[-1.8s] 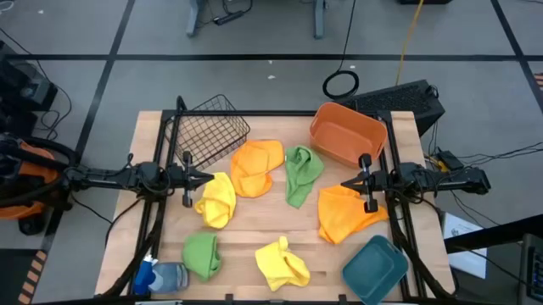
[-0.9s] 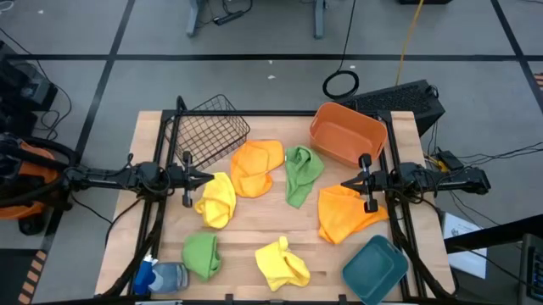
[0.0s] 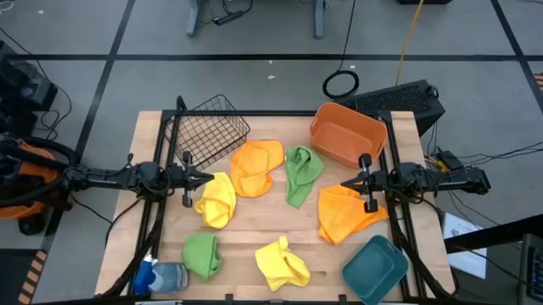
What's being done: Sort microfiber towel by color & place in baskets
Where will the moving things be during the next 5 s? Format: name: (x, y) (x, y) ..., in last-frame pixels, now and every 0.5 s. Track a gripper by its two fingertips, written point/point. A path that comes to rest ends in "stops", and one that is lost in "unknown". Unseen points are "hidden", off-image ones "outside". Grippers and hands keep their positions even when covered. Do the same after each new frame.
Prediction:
robot's left gripper: (214, 178)/(214, 179) (214, 178)/(214, 179) (214, 177)/(214, 179) (205, 167)/(205, 167) (195, 141)/(195, 142) (219, 158)/(220, 162) (230, 170)/(230, 174) (231, 169)/(231, 174) (230, 169)/(230, 173) (223, 190)/(224, 200) (219, 197)/(223, 214)
robot's right gripper: (341, 185)/(341, 185) (341, 185)/(341, 185) (341, 185)/(341, 185) (341, 184)/(341, 184) (341, 184)/(341, 184) (342, 175)/(342, 175) (354, 154)/(354, 154) (369, 123)/(369, 123) (314, 164)/(314, 164) (304, 192)/(304, 192) (292, 201)/(292, 201)

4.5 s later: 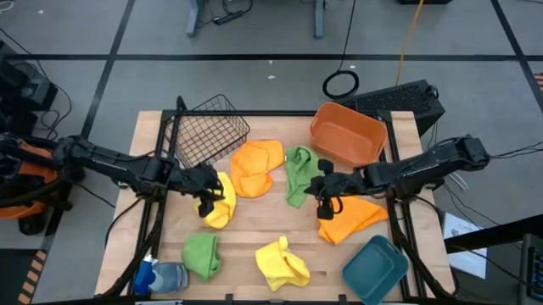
yellow microfiber towel: (217, 200) (217, 200) (217, 200) (219, 200) (224, 202) (243, 198) (259, 193) (259, 192) (261, 195) (270, 188) (286, 175)
robot's left gripper: (223, 190)/(224, 200) (219, 197)/(223, 214) (218, 195)/(222, 213) (214, 199)/(217, 216) (222, 208)/(222, 209) (242, 204)/(242, 205) (253, 197)/(252, 198) (251, 195)/(251, 196) (256, 199)/(256, 200) (263, 201)/(262, 204) (264, 199)/(263, 207)
robot's right gripper: (304, 192)/(304, 192) (292, 201)/(292, 201) (293, 204)/(293, 204) (293, 204)/(293, 204) (293, 207)/(293, 207) (273, 214)/(273, 209) (268, 218)/(268, 197) (276, 210)/(280, 187) (264, 215)/(265, 193) (262, 209)/(263, 198) (264, 203)/(264, 201)

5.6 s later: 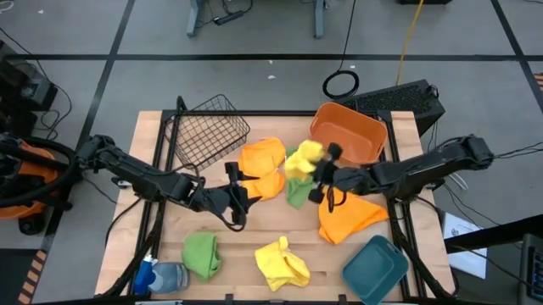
yellow microfiber towel: (304, 160) (333, 135) (332, 129) (334, 132) stops
yellow microfiber towel: (281, 265) (281, 265) (281, 265) (281, 265) (281, 265) (281, 265) (281, 265) (285, 260) (292, 243) (294, 232) (291, 228)
robot's left gripper: (260, 178)/(262, 196) (267, 176)/(269, 193) (268, 175)/(270, 193) (269, 178)/(269, 196) (269, 181)/(269, 198) (270, 191)/(269, 209) (272, 230)/(267, 247) (282, 244)/(276, 261) (286, 225)/(286, 226) (287, 221)/(287, 221) (287, 220)/(287, 223)
robot's right gripper: (302, 165)/(302, 164) (327, 140)/(328, 139) (328, 130)/(329, 129) (328, 131)/(329, 130) (327, 129)/(335, 120) (335, 142)/(343, 133) (325, 179)/(329, 167) (322, 206)/(325, 194) (316, 209)/(318, 196) (299, 231)/(301, 214) (290, 224)/(290, 218)

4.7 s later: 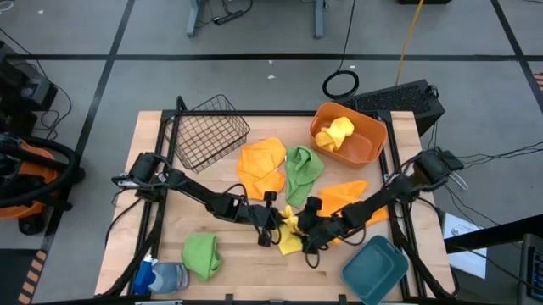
yellow microfiber towel: (293, 231) (290, 226) (294, 206) (322, 154) (346, 130) (348, 134) (350, 138) stops
robot's left gripper: (287, 221)/(287, 221) (288, 215)/(287, 221) (277, 206)/(277, 222) (276, 203)/(276, 218) (274, 201)/(273, 216) (275, 193)/(276, 208) stops
robot's right gripper: (292, 232)/(294, 215) (290, 221)/(290, 220) (295, 215)/(295, 215) (332, 146)/(332, 146) (357, 132)/(357, 132) (355, 137)/(355, 137) (357, 144)/(359, 142) (355, 144)/(363, 137) (353, 144)/(360, 139) (356, 140)/(356, 139) (348, 145)/(350, 143)

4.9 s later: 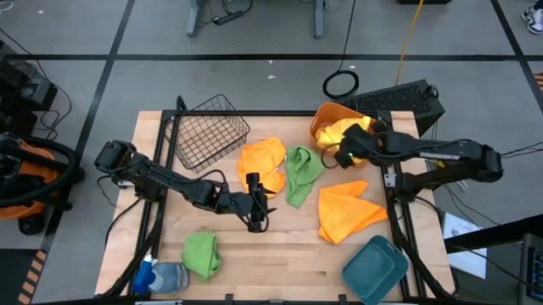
orange microfiber towel: (261, 168) (261, 168) (262, 168) (268, 168) (273, 179) (276, 189) (273, 197) (272, 205) (272, 209) stops
robot's left gripper: (276, 194)/(276, 209) (271, 193)/(273, 207) (270, 175)/(274, 187) (271, 175)/(274, 186) (276, 177)/(276, 178) (279, 186)/(279, 187) (275, 192)/(275, 193) (272, 203)/(272, 204) (271, 197)/(271, 198) (273, 198)/(273, 199) (276, 201)/(276, 201)
robot's right gripper: (350, 139)/(351, 138) (336, 177)/(341, 170) (321, 208)/(323, 198) (317, 217)/(318, 207) (309, 215)/(310, 204) (283, 215)/(285, 203) (284, 211)/(289, 194) (283, 212)/(288, 195) (282, 219)/(281, 217) (278, 222)/(278, 213) (280, 217)/(283, 200)

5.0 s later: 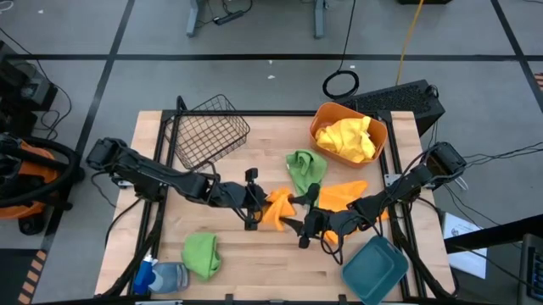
orange microfiber towel: (276, 209) (276, 212) (272, 219) (280, 215) (291, 203) (320, 228) (360, 259) (375, 270) (372, 268) stops
robot's left gripper: (276, 201)/(276, 201) (279, 209)/(279, 209) (278, 211)/(276, 218) (273, 202)/(272, 217) (265, 201)/(264, 216) (267, 201)/(266, 216) (269, 199)/(267, 214) (275, 185)/(275, 200) (286, 193)/(284, 208) stops
robot's right gripper: (280, 217)/(283, 200) (278, 213)/(280, 197) (278, 210)/(278, 209) (286, 206)/(286, 205) (300, 196)/(300, 195) (327, 213)/(327, 211) (362, 246)/(362, 245) (386, 259)/(387, 258) (387, 258)/(394, 248) stops

